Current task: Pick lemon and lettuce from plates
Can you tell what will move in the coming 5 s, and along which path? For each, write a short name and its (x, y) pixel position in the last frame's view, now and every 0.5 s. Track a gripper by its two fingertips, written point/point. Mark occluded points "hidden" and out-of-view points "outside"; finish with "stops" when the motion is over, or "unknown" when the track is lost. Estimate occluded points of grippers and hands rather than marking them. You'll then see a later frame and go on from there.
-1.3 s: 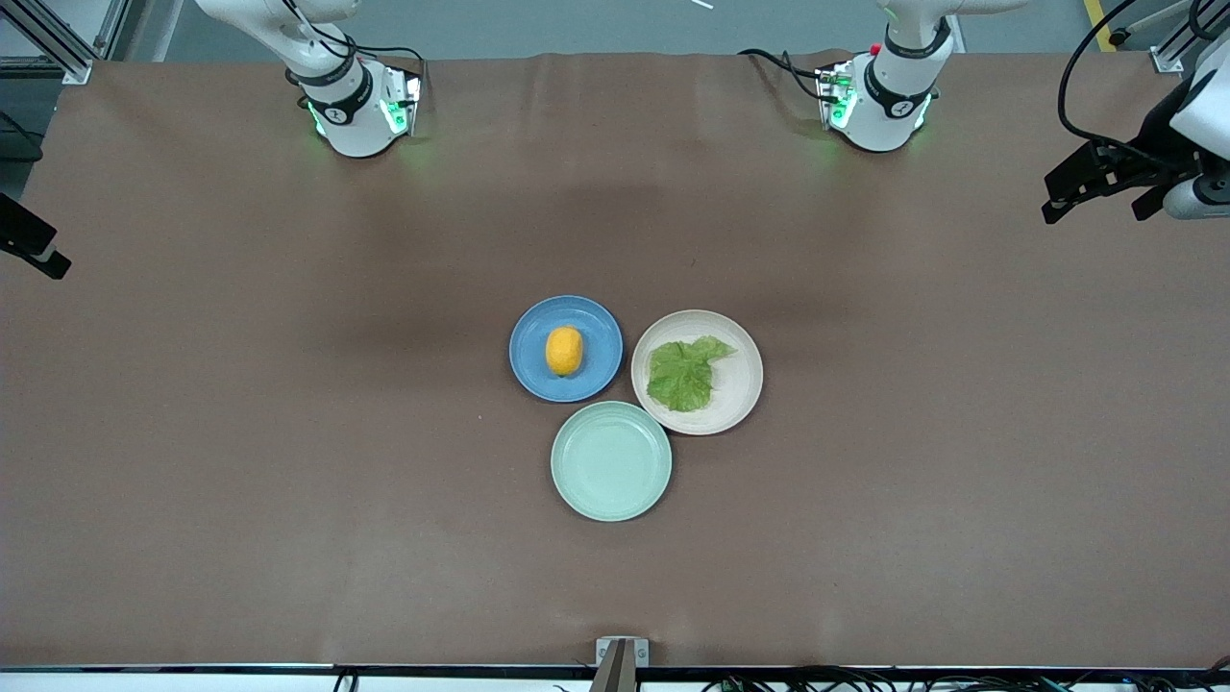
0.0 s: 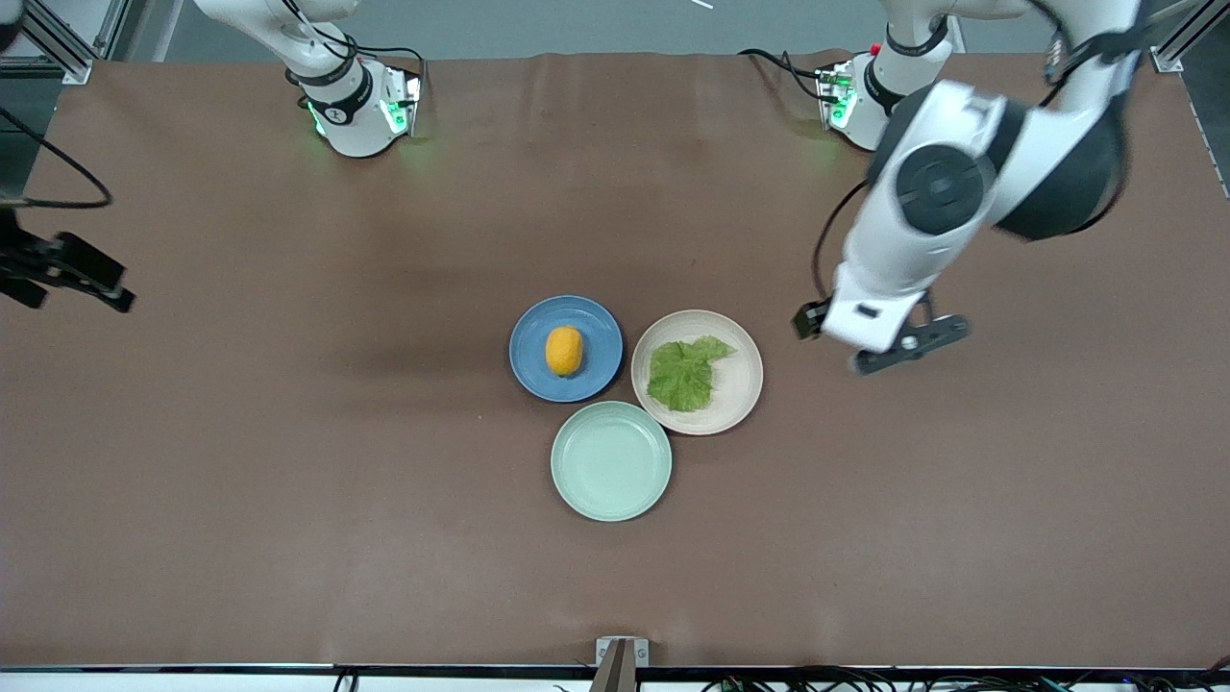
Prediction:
yellow lemon: (563, 350) (563, 350) (563, 350) (563, 350) (563, 350) (561, 352) (558, 353) (474, 362) (381, 372) (288, 382) (283, 386)
green lettuce leaf: (686, 373) (686, 373) (686, 373) (686, 373) (686, 373) (719, 400) (844, 412) (879, 420) (904, 428) (928, 436) (930, 436)
robot's left gripper: (816, 331)/(878, 307) (730, 380)/(766, 346) (690, 387)/(712, 353) (690, 378)/(702, 357) (695, 374)/(701, 363) (726, 396)/(727, 394) (862, 411)/(864, 409) (947, 408)/(950, 405) (952, 440)/(978, 418) (1024, 424)/(1077, 386) (1080, 320)/(1163, 301)
robot's right gripper: (46, 301)/(127, 305) (296, 329)/(368, 324) (512, 341)/(568, 344) (527, 349)/(578, 353) (547, 337)/(596, 338) (543, 347)/(582, 348) (542, 353)/(574, 353) (444, 316)/(482, 316) (261, 341)/(297, 337) (264, 372)/(296, 369) (268, 384)/(302, 381)

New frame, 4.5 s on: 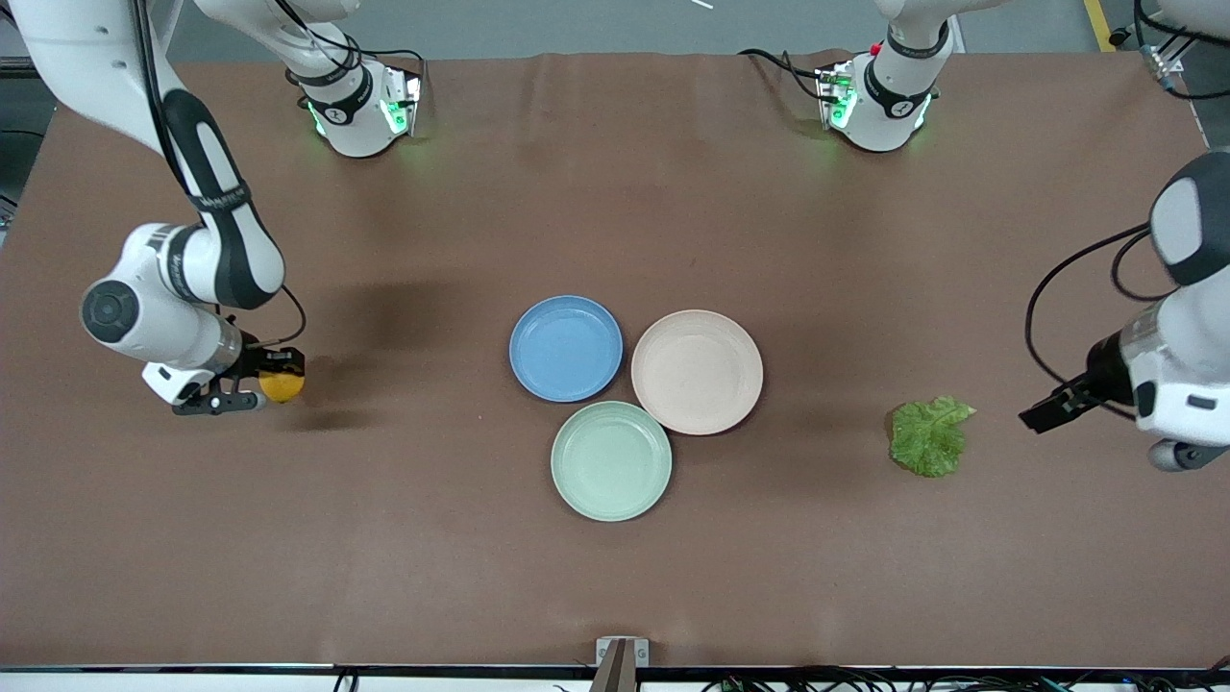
robot's left gripper: (1030, 420)/(1085, 383) (1080, 310)/(1165, 293) (1058, 245)/(1142, 233) (1041, 239)/(1124, 229) stops
robot's right gripper: (266, 375)/(298, 372) (266, 383)/(303, 381) (215, 359)/(269, 354) (127, 292)/(192, 290) (69, 277)/(142, 275) (32, 276)/(110, 274) (1, 273)/(86, 272) stops

